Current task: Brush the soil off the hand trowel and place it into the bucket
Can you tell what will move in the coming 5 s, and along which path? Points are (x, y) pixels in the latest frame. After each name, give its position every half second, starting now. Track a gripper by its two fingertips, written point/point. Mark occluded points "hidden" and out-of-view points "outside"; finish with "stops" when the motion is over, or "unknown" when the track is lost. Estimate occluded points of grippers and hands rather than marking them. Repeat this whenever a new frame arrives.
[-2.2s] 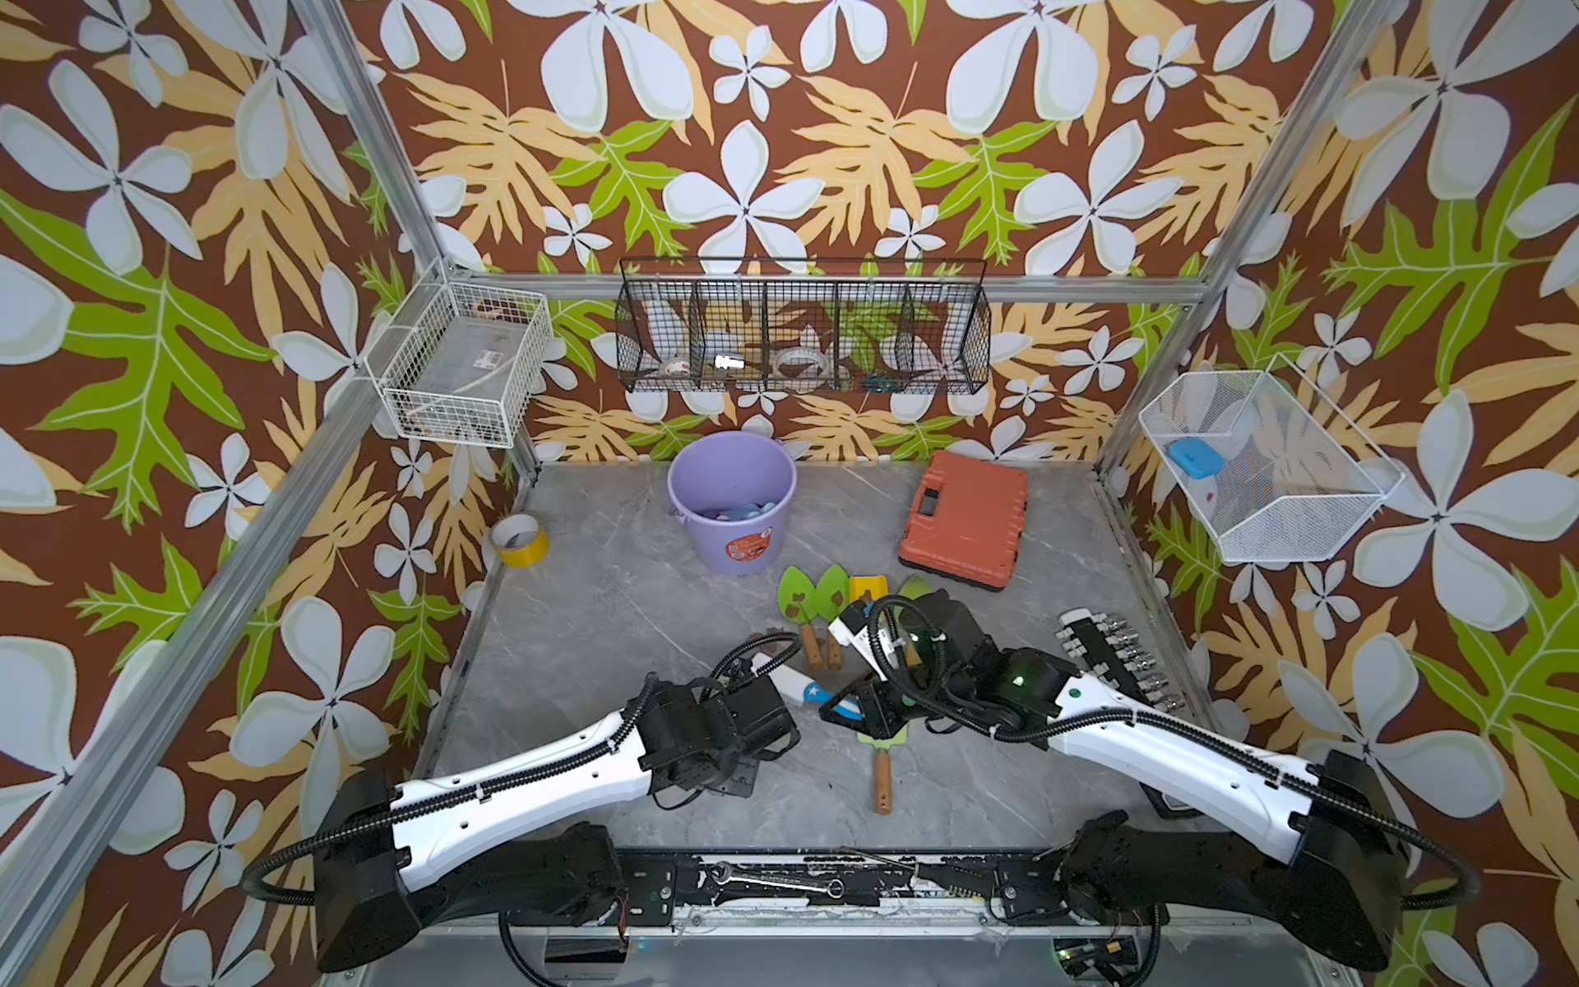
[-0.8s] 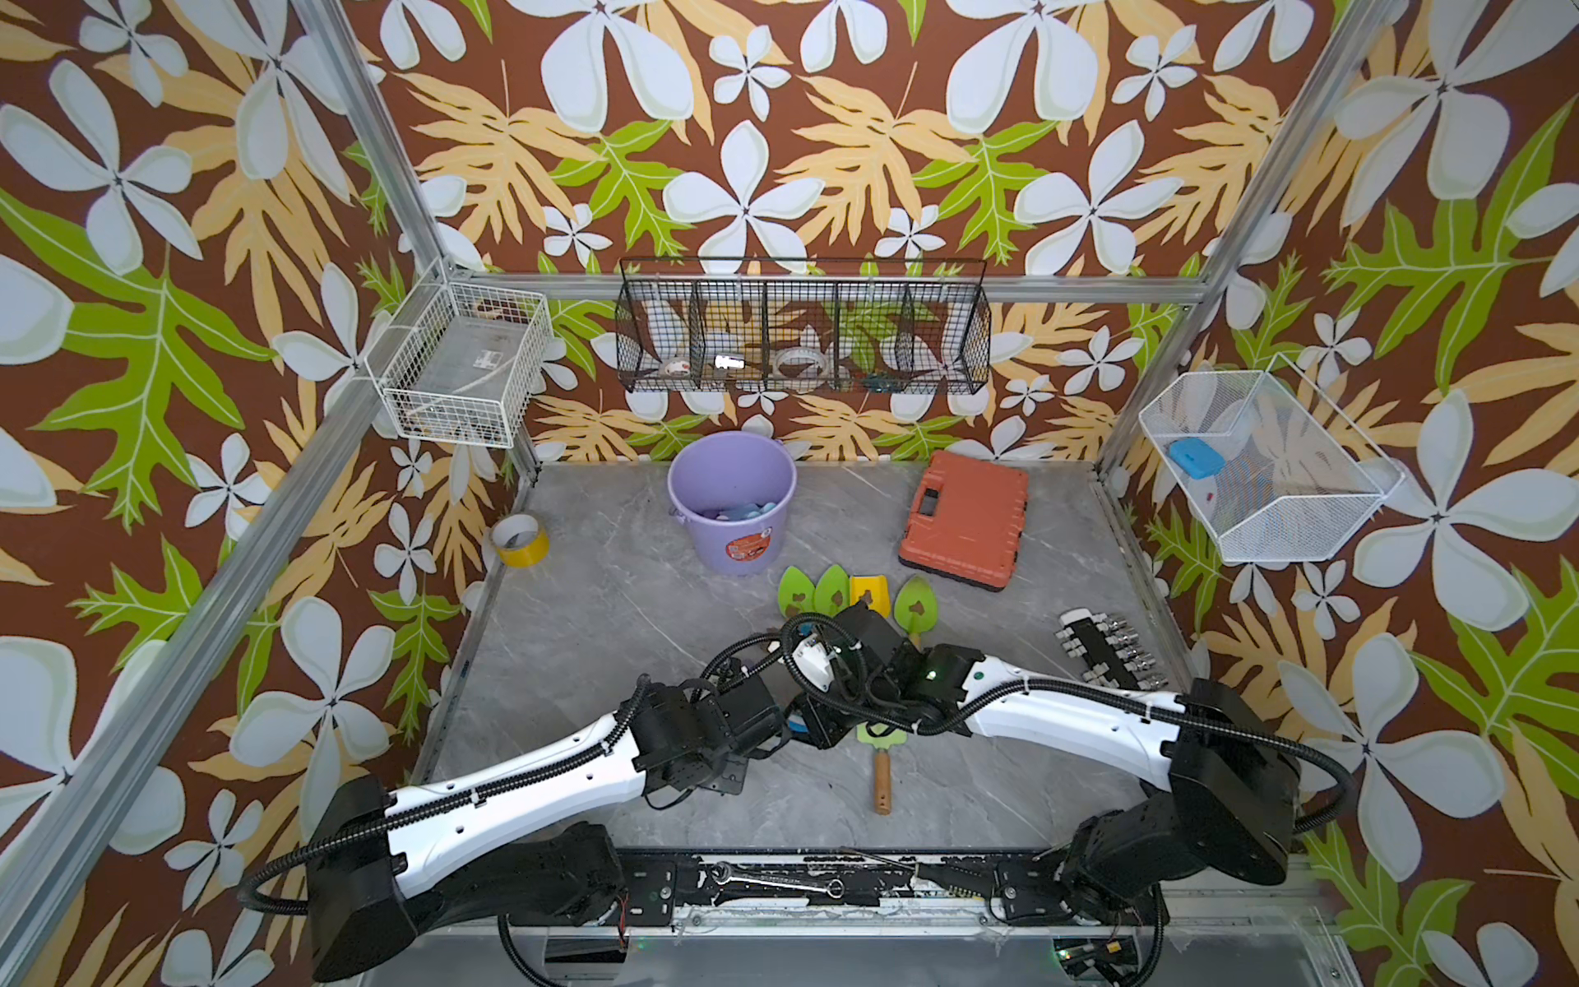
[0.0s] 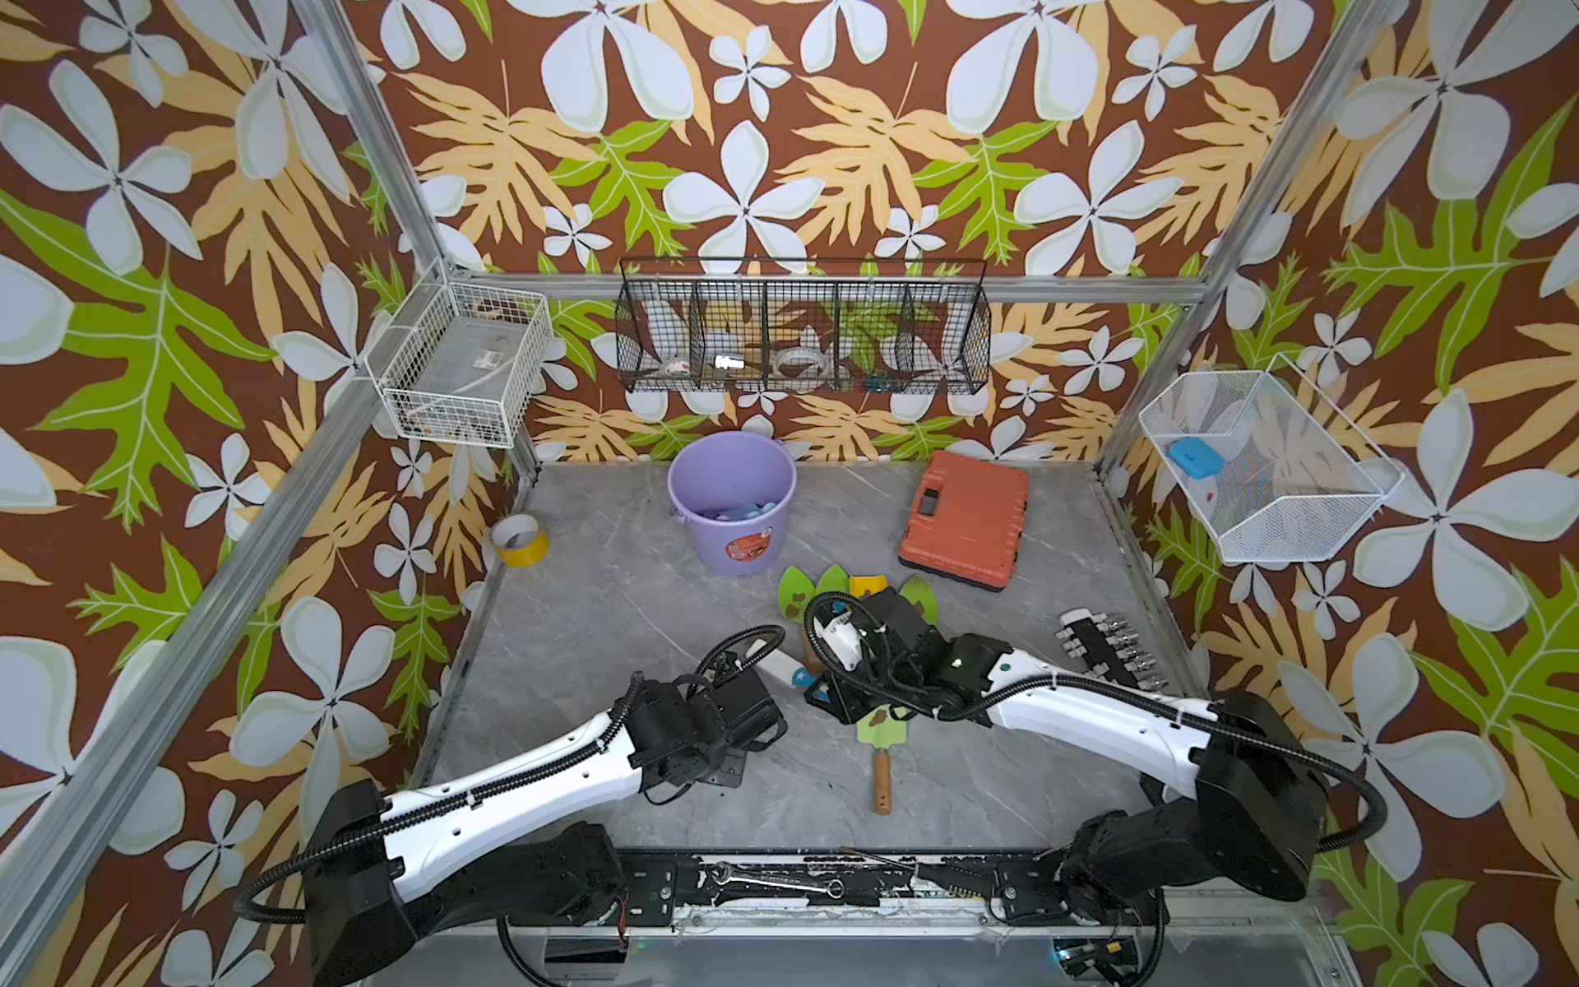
blue and white brush: (799, 679) (797, 681) (782, 701) (787, 694) (813, 665) (851, 621) (825, 606) (809, 619) (804, 646) (814, 627) (795, 647)
robot's left gripper: (707, 751)/(724, 755) (707, 747)/(724, 751) (705, 747)/(723, 750) (706, 746)/(723, 749) (722, 720)/(739, 721) (733, 673)/(731, 666) stops
robot's right gripper: (805, 699)/(813, 694) (804, 705)/(812, 700) (793, 723)/(800, 717) (783, 722)/(790, 715) (822, 655)/(830, 651) (862, 636)/(866, 637) (833, 634)/(833, 635) (819, 650)/(820, 651) (813, 676)/(815, 677) (818, 656)/(821, 657) (813, 671)/(816, 671)

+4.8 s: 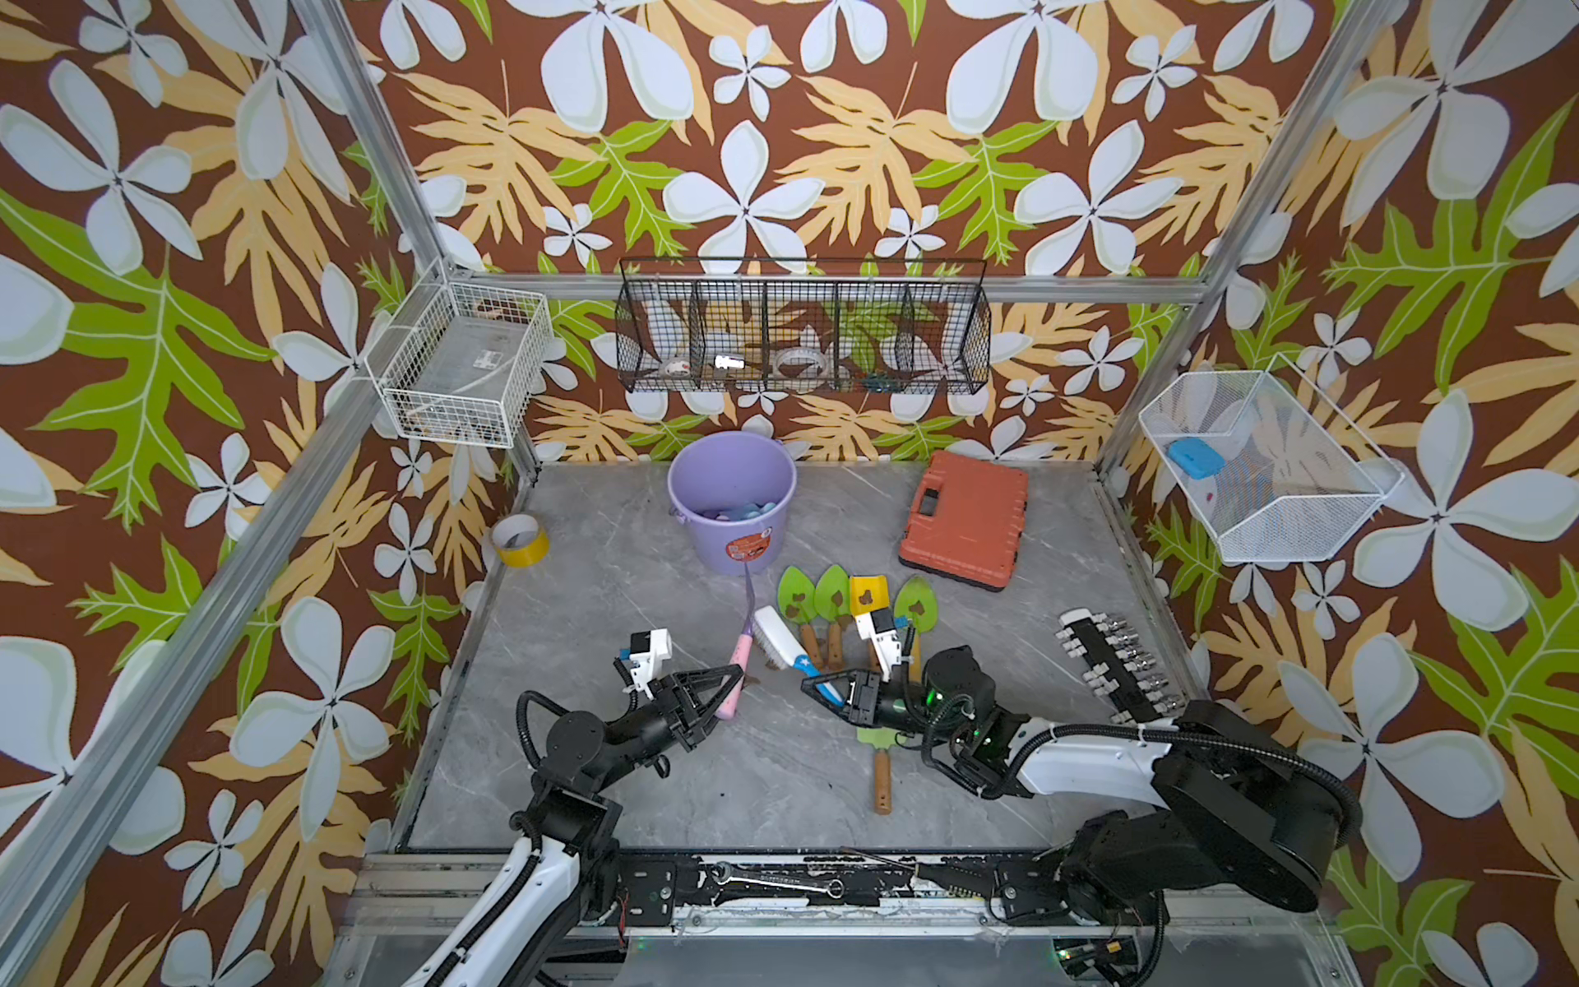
blue and white brush: (797, 659) (793, 630) (780, 620) (779, 623) (816, 598) (862, 565) (870, 563) (882, 567) (896, 605) (918, 622) (932, 628)
purple trowel with pink handle: (743, 639) (741, 641) (738, 640) (740, 641) (729, 574) (715, 490) (727, 483) (734, 496) stops
robot's left gripper: (741, 676)/(739, 669) (740, 678)/(737, 671) (738, 675)/(736, 668) (741, 676)/(738, 669) (722, 560)/(730, 553) (707, 514)/(724, 511) (721, 500)/(737, 498) (702, 506)/(757, 499) (785, 674)/(834, 679) (846, 735)/(902, 754) (866, 764)/(916, 788)
robot's right gripper: (803, 685)/(806, 686) (807, 650)/(809, 650) (783, 655)/(783, 656) (779, 654)/(780, 654) (842, 572)/(845, 573) (862, 583)/(867, 585) (867, 585)/(872, 586) (874, 589)/(881, 590) (891, 632)/(900, 632) (905, 648)/(914, 649) (929, 649)/(937, 651)

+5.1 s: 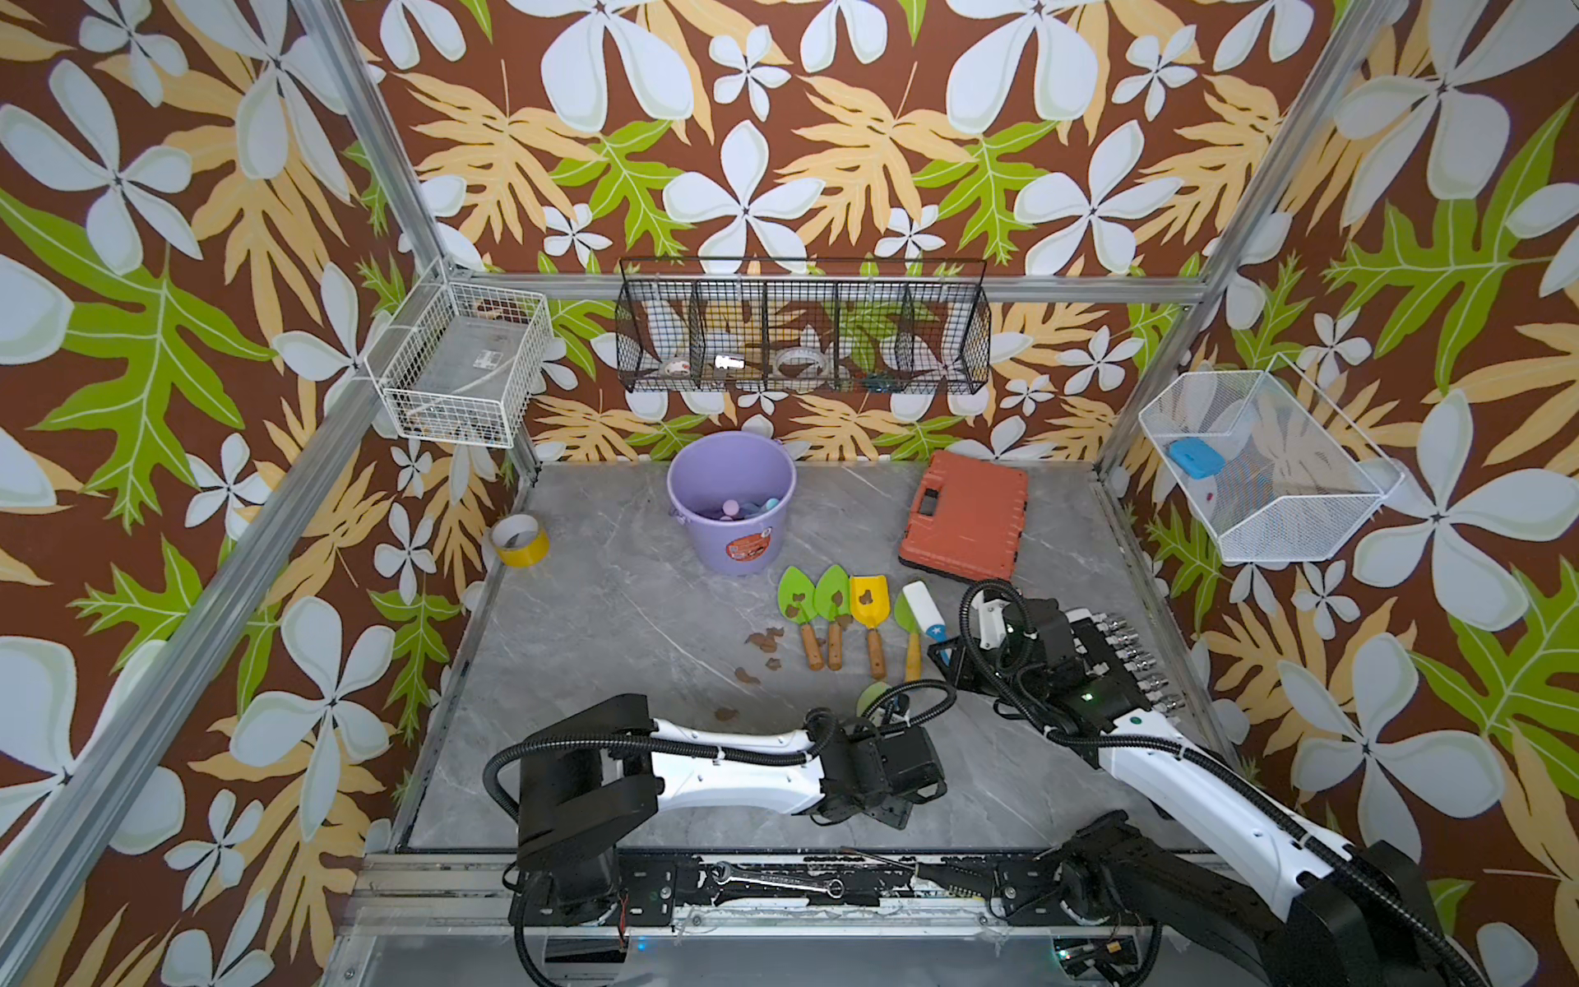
blue and white brush: (935, 629) (932, 631) (925, 626) (884, 617) (834, 613) (810, 639) (816, 625) (797, 662) (794, 674) (783, 659) (796, 641)
pale green trowel with wooden handle: (881, 745) (880, 745) (869, 741) (818, 709) (773, 673) (766, 664) (767, 666) (762, 667) (754, 662) stops
robot's left gripper: (861, 775)/(905, 796) (871, 780)/(903, 796) (857, 774)/(869, 780) (749, 715)/(764, 719) (732, 703)/(747, 706) (745, 701)/(760, 704) (747, 705)/(762, 708) (736, 709)/(751, 711) stops
robot's right gripper: (929, 651)/(937, 653) (928, 652)/(936, 654) (925, 649)/(932, 651) (860, 655)/(867, 653) (814, 649)/(823, 646) (819, 660)/(827, 656) (824, 646)/(833, 642) (830, 647)/(839, 644) (805, 667)/(812, 664) (800, 649)/(806, 647) (812, 647)/(817, 645)

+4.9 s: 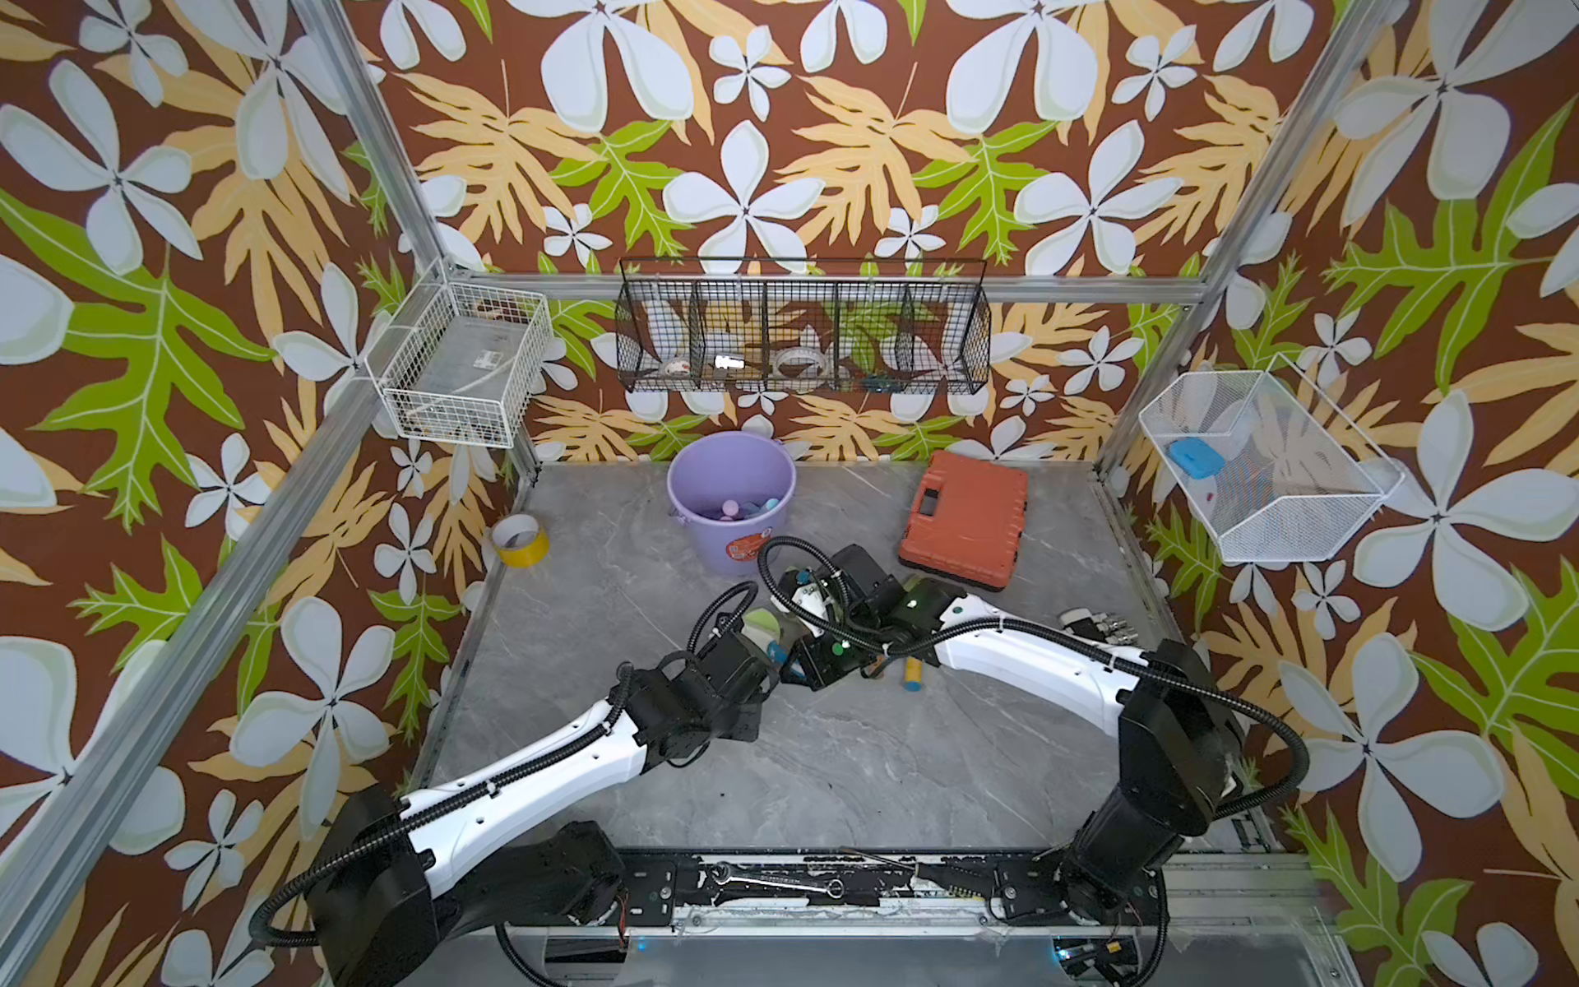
blue and white brush: (777, 654) (846, 607) (826, 601) (813, 609) (799, 630) (804, 621) (813, 615) (854, 597) (854, 595) (846, 585) (802, 594)
pale green trowel with wooden handle: (750, 664) (738, 646) (746, 644) (747, 641) (747, 641) (746, 638) (749, 613) (713, 513) (708, 489) (720, 493) (720, 508)
robot's left gripper: (732, 702)/(747, 704) (732, 688)/(746, 687) (748, 672)/(751, 667) (752, 661)/(750, 656) (754, 660)/(752, 653) (750, 660)/(747, 653) (752, 651)/(749, 643) (723, 549)/(733, 543) (709, 519)/(722, 515) (700, 495)/(732, 486) (704, 597)/(753, 586)
robot's right gripper: (783, 677)/(788, 675) (850, 641)/(856, 639) (821, 639)/(823, 639) (821, 642)/(821, 643) (799, 664)/(799, 665) (809, 660)/(809, 661) (801, 658)/(801, 659) (846, 626)/(849, 627) (848, 624)/(851, 625) (841, 614)/(844, 615) (800, 631)/(802, 632)

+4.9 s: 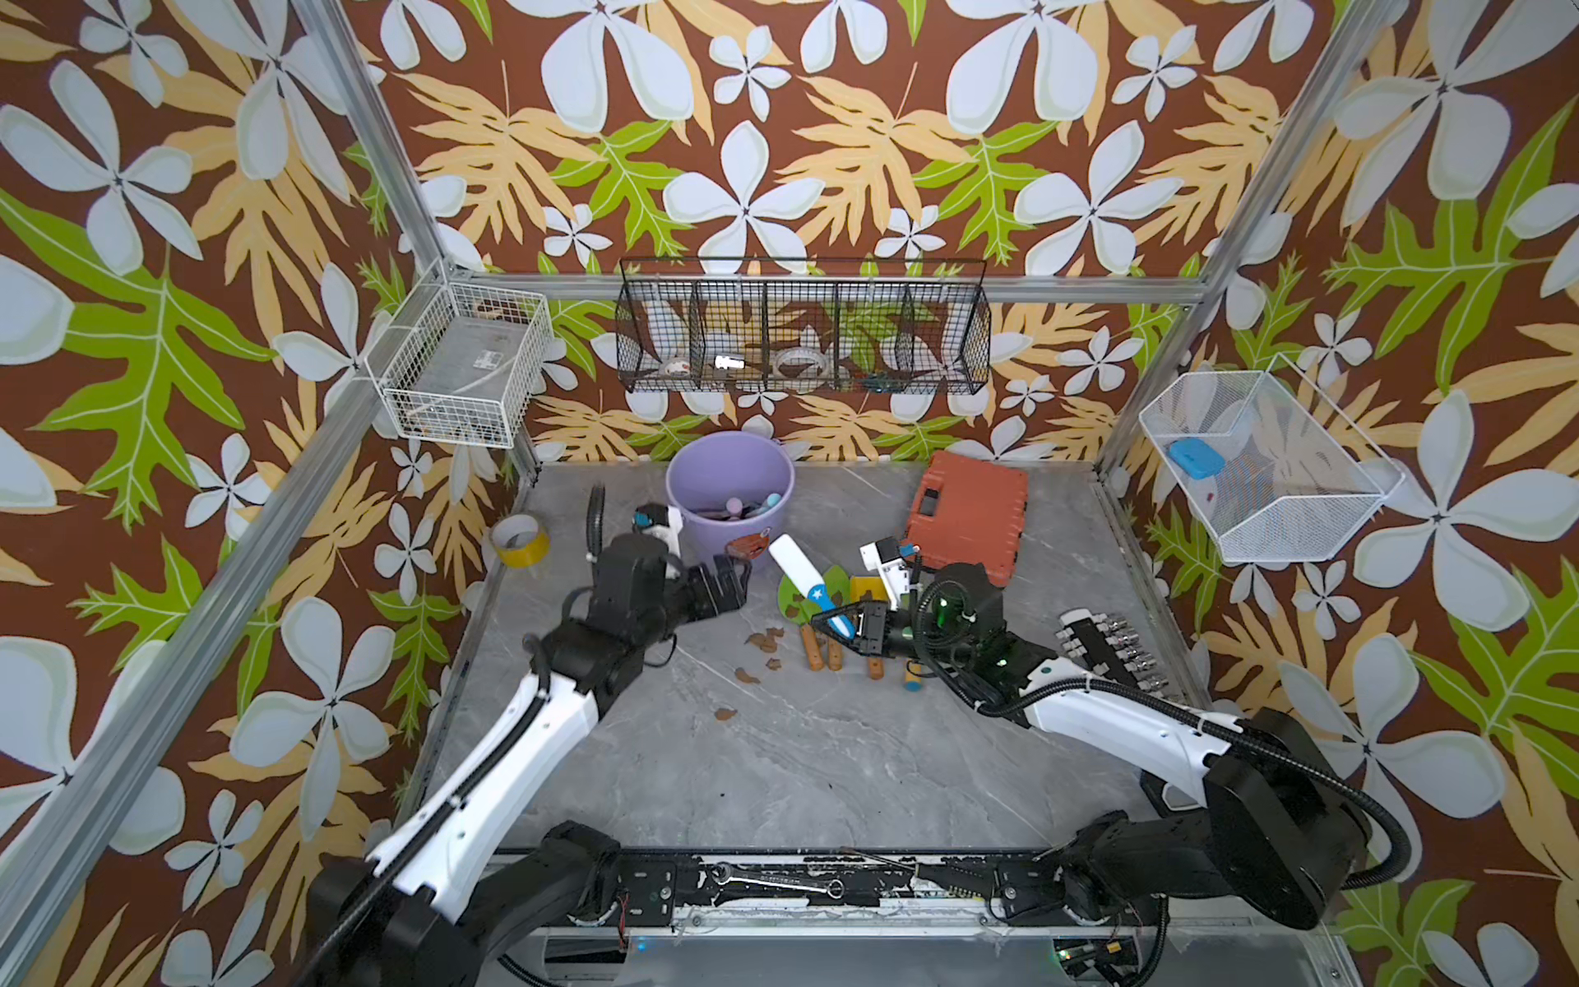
blue and white brush: (814, 590) (753, 612) (746, 602) (750, 605) (755, 607) (799, 611) (844, 615) (888, 619) (896, 620) stops
robot's left gripper: (694, 576)/(749, 562) (724, 592)/(757, 585) (738, 577)/(741, 575) (744, 580)/(748, 575) (750, 588)/(754, 582) (752, 589)/(756, 583) (714, 602)/(763, 573) (769, 626)/(812, 621) (791, 642)/(826, 640) (797, 642)/(814, 641) (795, 644)/(805, 644)
robot's right gripper: (812, 621)/(815, 622) (757, 649)/(759, 650) (750, 644)/(753, 644) (766, 653)/(796, 634) (766, 640)/(787, 626) (765, 636)/(775, 629) (844, 630)/(855, 626) (890, 640)/(902, 638) stops

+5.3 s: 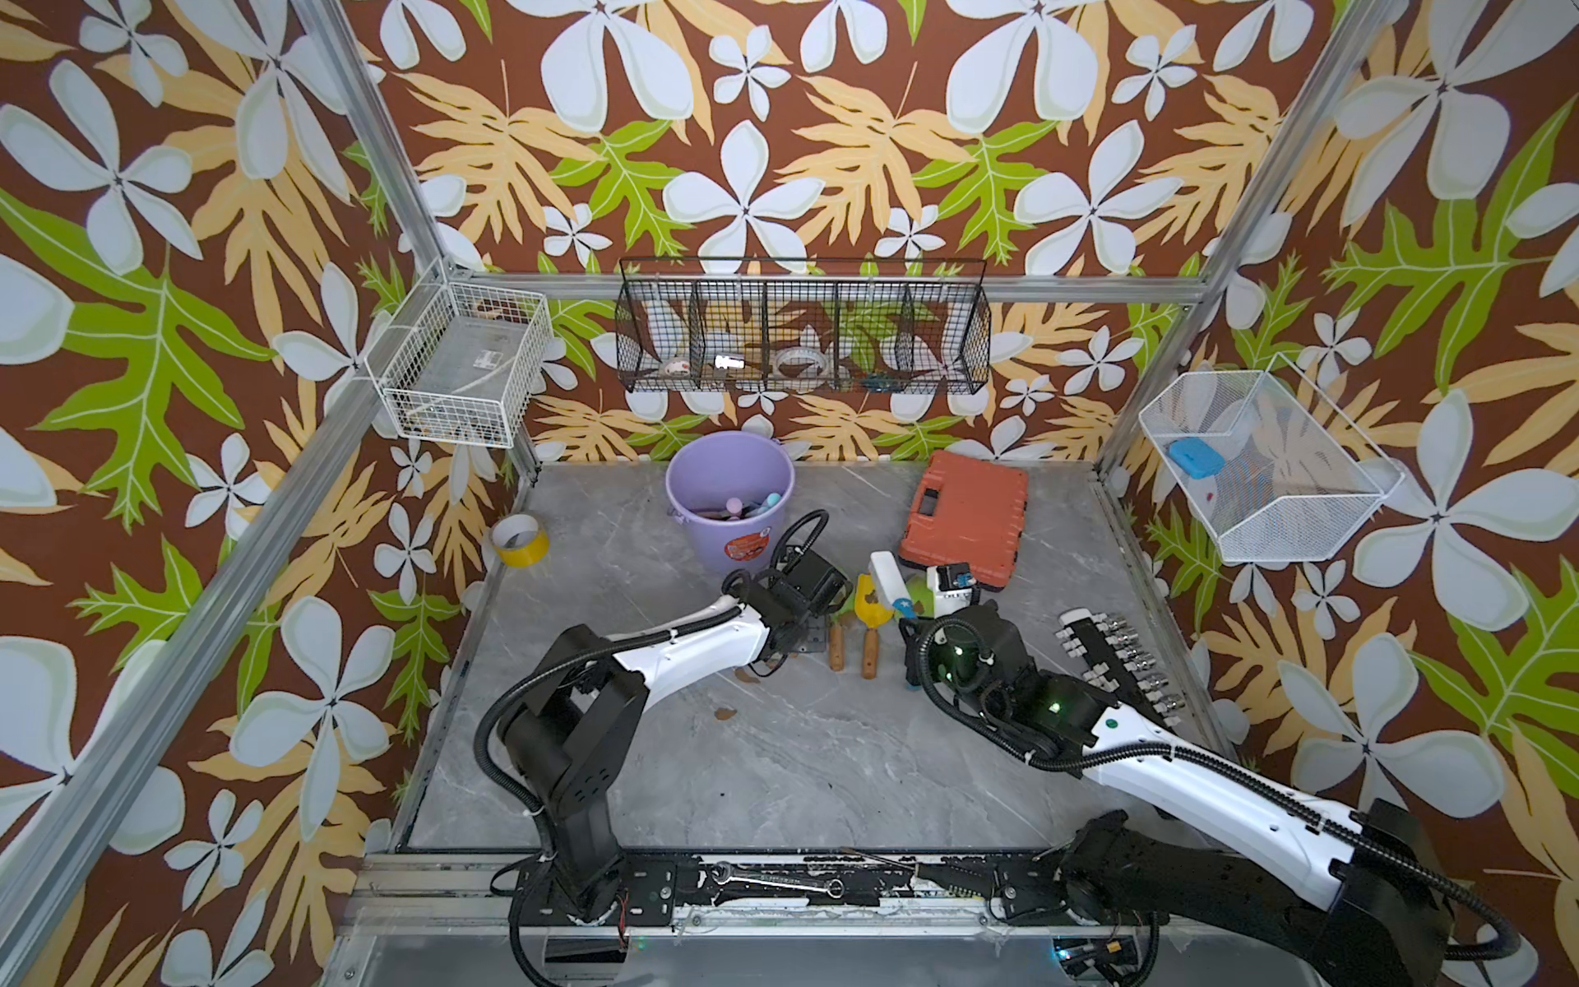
blue and white brush: (901, 602) (848, 621) (794, 680) (806, 654) (804, 659) (772, 678) (796, 658) (836, 624) (814, 638) (807, 648) (821, 654)
bright green trowel with wooden handle: (797, 609) (758, 664) (747, 689) (743, 691) (742, 691) (742, 691) (740, 682) (735, 667) stops
robot's left gripper: (791, 629)/(805, 630) (741, 701)/(756, 702) (735, 720)/(750, 721) (728, 723)/(743, 725) (726, 723)/(741, 725) (726, 725)/(741, 727) (726, 719)/(741, 720) (735, 695)/(738, 688) stops
robot's right gripper: (901, 623)/(913, 621) (853, 642)/(864, 637) (793, 702)/(800, 693) (806, 668)/(816, 661) (817, 664)/(826, 658) (806, 668)/(815, 662) (822, 657)/(831, 653) (852, 639)/(860, 637) (819, 658)/(825, 658) (815, 671)/(822, 669) (826, 675)/(834, 674)

